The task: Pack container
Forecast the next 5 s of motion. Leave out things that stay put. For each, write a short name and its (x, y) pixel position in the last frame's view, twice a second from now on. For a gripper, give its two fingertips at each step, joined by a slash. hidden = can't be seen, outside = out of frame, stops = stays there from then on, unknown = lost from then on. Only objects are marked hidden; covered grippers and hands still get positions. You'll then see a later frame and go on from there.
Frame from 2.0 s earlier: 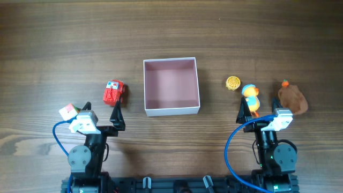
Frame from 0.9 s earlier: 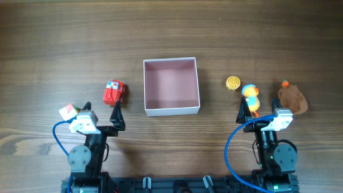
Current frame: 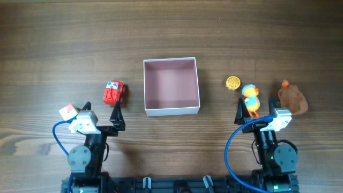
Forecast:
red toy truck: (114, 93) (114, 93) (114, 93) (114, 93) (114, 93) (114, 93) (114, 93) (112, 94) (122, 80) (153, 62) (153, 71)
robot's left gripper: (90, 103)/(117, 102) (86, 95)/(114, 92) (88, 84)/(115, 75) (92, 88)/(119, 85) (100, 90)/(123, 90) (102, 91)/(122, 91) (103, 91)/(120, 91) (107, 93)/(117, 93) (111, 88)/(121, 89) (152, 65)/(164, 65) (153, 73)/(163, 73)
robot's right gripper: (241, 98)/(268, 97) (239, 96)/(266, 94) (234, 90)/(262, 90) (232, 94)/(260, 95) stops

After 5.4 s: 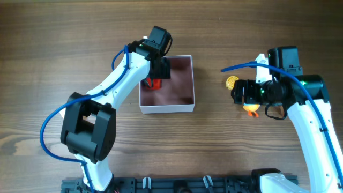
red toy truck: (154, 78) (150, 79) (150, 79) (150, 79) (147, 79) stops
robot's left gripper: (144, 73)/(165, 73) (143, 74)/(168, 73) (162, 76)/(168, 76) (167, 75)/(168, 75) (153, 70)/(153, 70) (146, 71)/(165, 73) (59, 99)/(83, 78) (59, 129)/(74, 106) (63, 123)/(81, 104) (67, 119)/(79, 107) (70, 117)/(78, 108)

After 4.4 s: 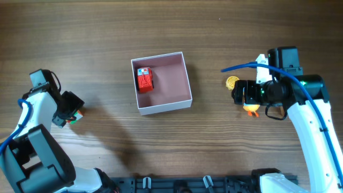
multicoloured puzzle cube: (72, 114) (76, 114) (80, 107) (143, 69) hidden hidden hidden hidden hidden hidden (156, 73)
robot's left gripper: (66, 120)/(79, 107) (70, 117)/(78, 109) (74, 112)/(83, 103) (142, 62)/(155, 60) (159, 75)/(170, 74) (156, 74)/(175, 71) (179, 72)/(179, 72) (177, 73)/(177, 73) (167, 73)/(168, 73) (160, 63)/(168, 63) (91, 85)/(119, 71)
robot's right gripper: (233, 94)/(261, 95) (233, 94)/(261, 95) (233, 94)/(261, 95) (233, 94)/(261, 95) (233, 94)/(261, 95) (233, 94)/(261, 95) (233, 94)/(261, 95) (233, 94)/(261, 96) (233, 94)/(261, 96) (233, 94)/(261, 95) (234, 74)/(266, 71)

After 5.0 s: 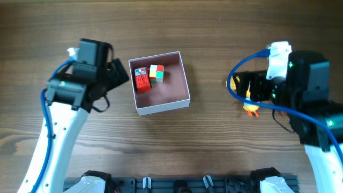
white box with pink interior: (159, 83) (159, 83) (159, 83) (159, 83) (159, 83) (159, 83) (159, 83) (159, 83) (159, 83) (164, 84) (172, 85)
red toy truck: (142, 80) (142, 80) (142, 80) (142, 80) (142, 80) (142, 80) (142, 80) (142, 80) (142, 80) (147, 81) (154, 84)
multicoloured puzzle cube: (156, 73) (156, 73) (156, 73) (156, 73) (156, 73) (156, 73) (156, 73) (156, 73) (156, 73) (161, 74) (167, 75)
round yellow toy: (233, 83) (233, 83) (233, 83) (233, 83) (233, 83) (233, 83) (234, 80) (201, 79) (181, 78) hidden hidden
robot's left gripper: (91, 85)/(119, 71) (79, 89)/(105, 71) (79, 89)/(105, 72) (80, 89)/(105, 72) (80, 89)/(105, 72) (80, 89)/(105, 72) (80, 89)/(105, 72) (80, 89)/(105, 72) (73, 90)/(98, 72) (46, 85)/(72, 63) (46, 86)/(72, 64)
robot's right gripper: (234, 74)/(266, 71) (225, 77)/(250, 76) (226, 85)/(250, 85) (226, 84)/(250, 84) (227, 86)/(246, 85) (228, 85)/(238, 85) (229, 82)/(240, 81) (221, 74)/(232, 71) (169, 77)/(180, 69) (173, 81)/(183, 76) (179, 85)/(189, 80)

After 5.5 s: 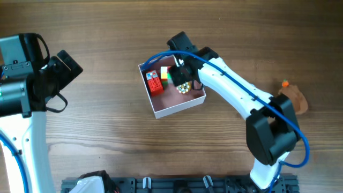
round yellow toy: (184, 87) hidden hidden hidden hidden (190, 94) (190, 94) (190, 94) (190, 95) stops
yellow and blue toy duck: hidden hidden hidden hidden hidden (250, 99) (249, 99) (249, 99) (221, 92) (193, 85) (186, 85)
robot's right gripper: (178, 77)/(191, 72) (195, 85)/(196, 85) (199, 101)/(199, 101) (194, 97)/(195, 97) (258, 63)/(293, 68) (244, 94)/(270, 95) (245, 100)/(256, 101) (247, 98)/(248, 98) (187, 61)/(188, 61) (187, 81)/(187, 81) (180, 82)/(194, 80)

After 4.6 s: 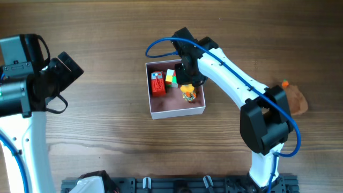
brown plush animal with orange top: (292, 100) (292, 100) (292, 100) (292, 100) (292, 100) (287, 101) (269, 90) (250, 79) (216, 85) (179, 99) (176, 102)
robot's right gripper: (184, 81)/(190, 81) (180, 82)/(194, 80) (184, 80)/(198, 78) (287, 62)/(315, 77) (283, 87)/(309, 98) (276, 98)/(301, 107) (279, 100)/(293, 105) (274, 80)/(281, 83) (182, 90)/(187, 82) (175, 105)/(177, 96) (171, 110)/(177, 88)

